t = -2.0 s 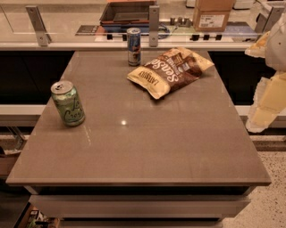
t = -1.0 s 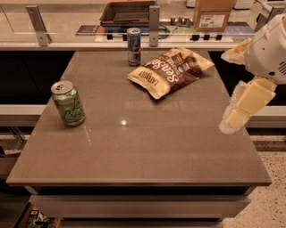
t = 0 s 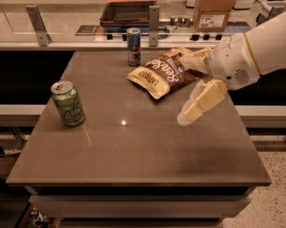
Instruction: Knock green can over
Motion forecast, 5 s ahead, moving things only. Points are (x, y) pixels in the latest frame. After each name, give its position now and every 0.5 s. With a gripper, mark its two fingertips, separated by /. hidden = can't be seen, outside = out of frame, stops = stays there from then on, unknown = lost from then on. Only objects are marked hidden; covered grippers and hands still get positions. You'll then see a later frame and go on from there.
robot gripper: (180, 122)/(181, 59) (166, 119)/(170, 57) (158, 117)/(162, 57) (141, 118)/(148, 60) (126, 119)/(137, 63) (112, 120)/(126, 66) (98, 118)/(114, 66) (82, 115)/(103, 64) (65, 115)/(92, 67) (56, 119)/(84, 70) (50, 118)/(75, 77)

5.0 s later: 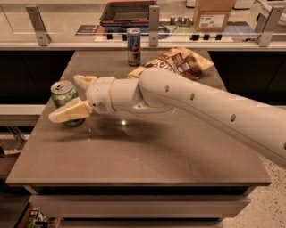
green soda can: (68, 104) (68, 102) (67, 102) (67, 102) (78, 98) (91, 94) (100, 93) (96, 97) (91, 102) (87, 107) (85, 110)
robot gripper: (50, 118)/(75, 77) (51, 108)/(65, 85) (51, 106)/(63, 86) (50, 106)/(63, 86) (61, 101)/(74, 82) (74, 97)/(86, 79) (84, 98)/(94, 81) (80, 104)/(89, 87) (74, 110)/(83, 93) (70, 115)/(79, 98) (68, 119)/(77, 101)

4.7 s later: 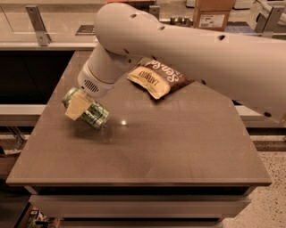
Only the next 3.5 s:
green soda can: (86, 108) (85, 110) (84, 113) (82, 113) (80, 113) (78, 113) stops
robot gripper: (69, 117)/(78, 99) (67, 120)/(76, 102) (65, 122)/(74, 106) (63, 123)/(72, 106) (61, 124)/(71, 107) (60, 124)/(69, 107) stops

